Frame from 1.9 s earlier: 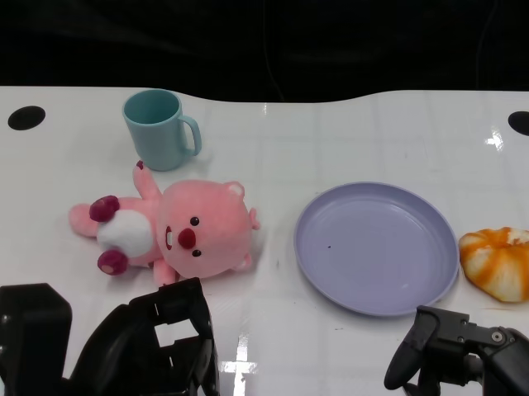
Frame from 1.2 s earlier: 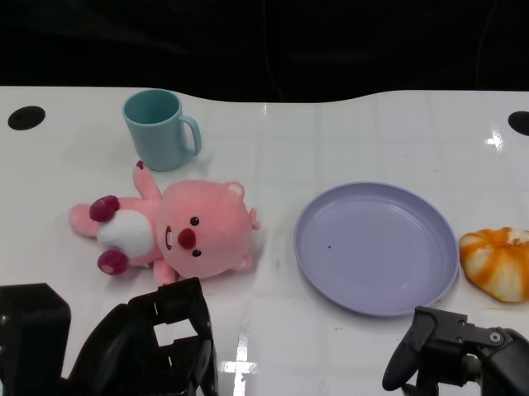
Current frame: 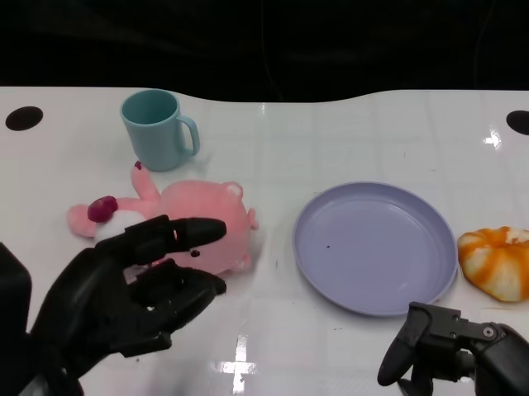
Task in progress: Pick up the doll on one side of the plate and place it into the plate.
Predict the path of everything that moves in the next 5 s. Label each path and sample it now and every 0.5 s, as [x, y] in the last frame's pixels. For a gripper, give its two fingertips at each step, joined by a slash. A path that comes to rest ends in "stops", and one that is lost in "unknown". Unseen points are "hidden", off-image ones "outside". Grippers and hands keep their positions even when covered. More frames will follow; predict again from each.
pink plush doll: [172, 229] [172, 229] [172, 229] [172, 229] [173, 227] [176, 225] [179, 225] [186, 233] [189, 241] [202, 229] [251, 214]
left gripper: [224, 285]/[226, 229] [183, 267]/[187, 163] [161, 260]/[167, 151] [147, 259]/[159, 157] [146, 258]/[162, 175] [150, 257]/[165, 186] [155, 256]/[167, 194] [161, 265]/[175, 200] [165, 272]/[175, 203] [176, 261]/[185, 185] [222, 248]/[234, 166]
right gripper: [398, 380]/[381, 384] [399, 379]/[382, 382] [398, 380]/[381, 383] [397, 381]/[379, 384] [396, 384]/[379, 387] [397, 388]/[379, 391] [398, 391]/[379, 394] [397, 388]/[379, 391] stops

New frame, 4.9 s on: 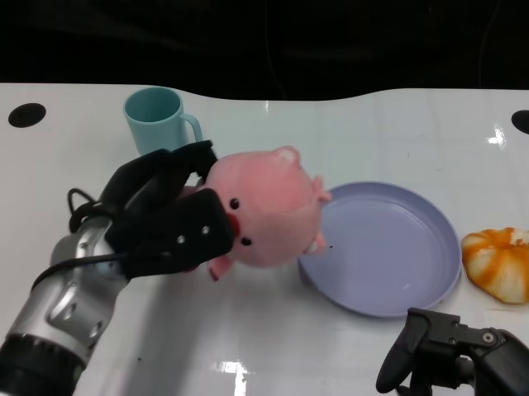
pink plush doll: [233, 215] [322, 207] [355, 214] [380, 224] [372, 241] stops
left gripper: [204, 249]/[215, 168] [291, 241]/[312, 155] [320, 241]/[340, 164] [344, 243]/[366, 168] [346, 244]/[381, 149] [349, 239]/[381, 133] [323, 253]/[351, 155] [298, 267]/[321, 176] [268, 284]/[290, 220] [235, 303]/[257, 279] [211, 319]/[231, 319]

